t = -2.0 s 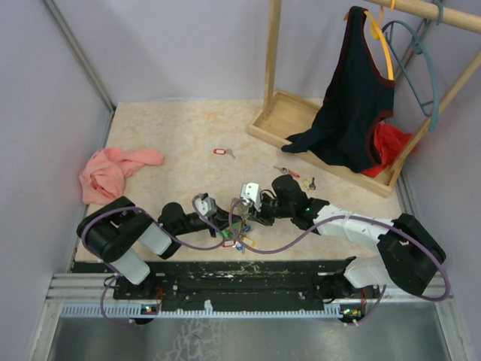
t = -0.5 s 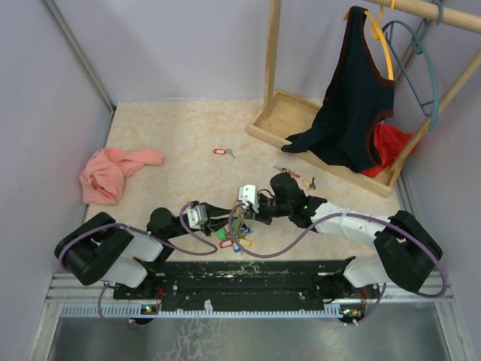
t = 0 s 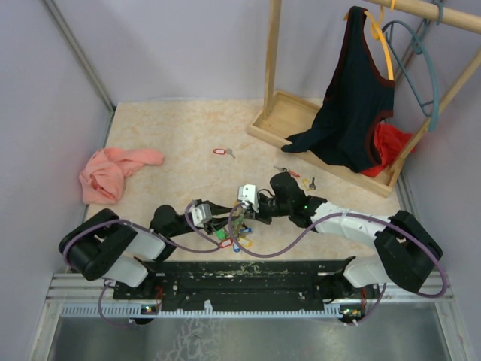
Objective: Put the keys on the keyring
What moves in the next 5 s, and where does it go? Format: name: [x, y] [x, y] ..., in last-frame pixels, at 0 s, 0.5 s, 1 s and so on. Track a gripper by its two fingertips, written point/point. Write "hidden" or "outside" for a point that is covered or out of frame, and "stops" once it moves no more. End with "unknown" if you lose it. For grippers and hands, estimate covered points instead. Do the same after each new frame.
robot's left gripper: [237, 210]/[239, 216] [238, 204]/[241, 212] [226, 196]/[230, 201] [235, 209]/[237, 214] [239, 211]/[239, 213] [238, 210]/[238, 210] [233, 203]/[235, 206] [237, 216]/[238, 219] [240, 213]/[241, 218] stops

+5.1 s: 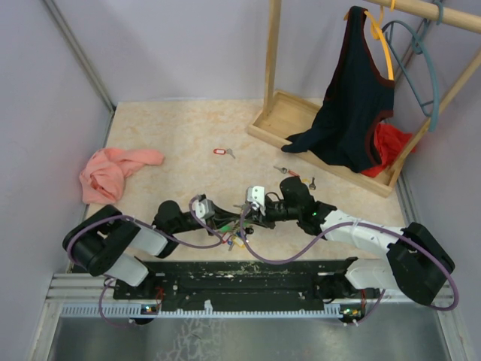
key with green tag: [246, 221] [246, 221] [247, 221] [248, 219] [249, 219] [249, 220] [250, 217] [251, 214] stops
robot's right gripper: [244, 221]/[244, 218] [244, 219]/[245, 218] [245, 217]/[245, 216] [243, 213]/[244, 212] [242, 213]/[242, 212] [242, 212]/[242, 212] [241, 214]/[241, 214] [240, 207]/[242, 199] [234, 207]/[240, 196] [234, 207]/[239, 196] [244, 193]/[253, 183]

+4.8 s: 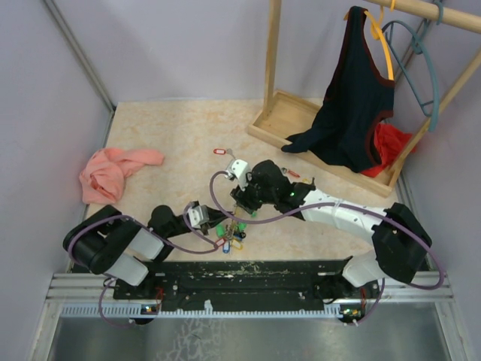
large keyring with tagged keys: [233, 226] [231, 219] [227, 216] [226, 216] [228, 217] [230, 222] [230, 221] [230, 218] [230, 217] stops
key with green tag: [251, 212] [248, 210] [247, 210] [247, 210] [248, 211] hidden [276, 217] stops
robot's left gripper: [233, 214]/[233, 214] [228, 206]/[228, 206] [217, 199]/[217, 199] [218, 201]/[218, 201] [221, 205]/[221, 205] [225, 212]/[225, 212] [225, 212]/[225, 212] [228, 205]/[228, 205] [227, 204]/[227, 204] [227, 201]/[227, 201] [228, 198]/[228, 198]
robot's right gripper: [238, 202]/[245, 191] [252, 184]/[264, 175] [249, 196]/[258, 190] [246, 207]/[254, 204] [254, 202]/[254, 201] [281, 192]/[281, 192] [265, 211]/[269, 210] [264, 202]/[272, 197] [262, 211]/[269, 206] [238, 196]/[244, 191] [231, 197]/[234, 193]

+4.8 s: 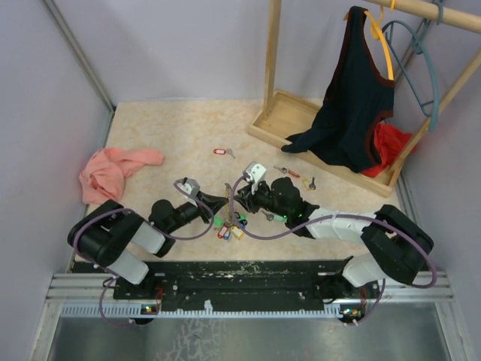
robot's right gripper: [233, 196]/[237, 192] [230, 199]/[233, 194] [230, 198]/[232, 194] [230, 197]/[230, 197] [230, 195]/[231, 195] [230, 197]/[231, 197] [229, 198]/[230, 198] [229, 200]/[230, 199] [229, 200]/[230, 200] [230, 202]/[230, 201] [235, 203]/[241, 195]

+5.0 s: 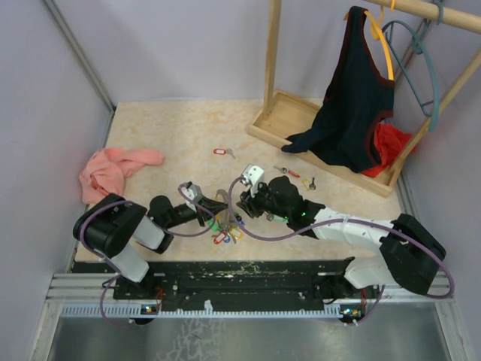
key with green tag: [274, 217] [274, 217] [274, 217] [276, 217] [282, 217] [285, 219] [285, 220] hidden [273, 211] stops
robot's right gripper: [237, 203]/[242, 196] [270, 212]/[277, 209] [274, 214]/[282, 212] [264, 213]/[273, 208] [277, 211]/[286, 207] [279, 222]/[291, 220] [266, 223]/[277, 222] [263, 213]/[273, 210] [275, 213]/[281, 211] stops

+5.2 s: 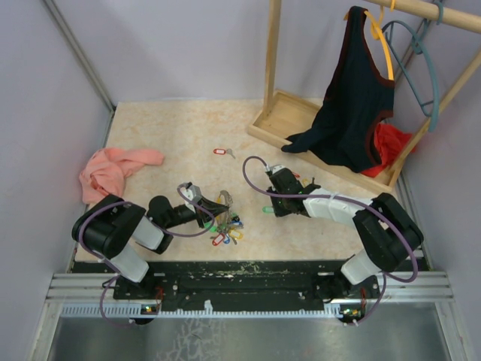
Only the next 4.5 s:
key with green tag: [273, 210] hidden [264, 199] [249, 208] [237, 215] [236, 216] stops
robot's right gripper: [276, 211]/[278, 210] [277, 208]/[278, 207] [267, 195]/[267, 194] [254, 203]/[255, 202] [243, 213]/[243, 213] [239, 214]/[239, 214] stops

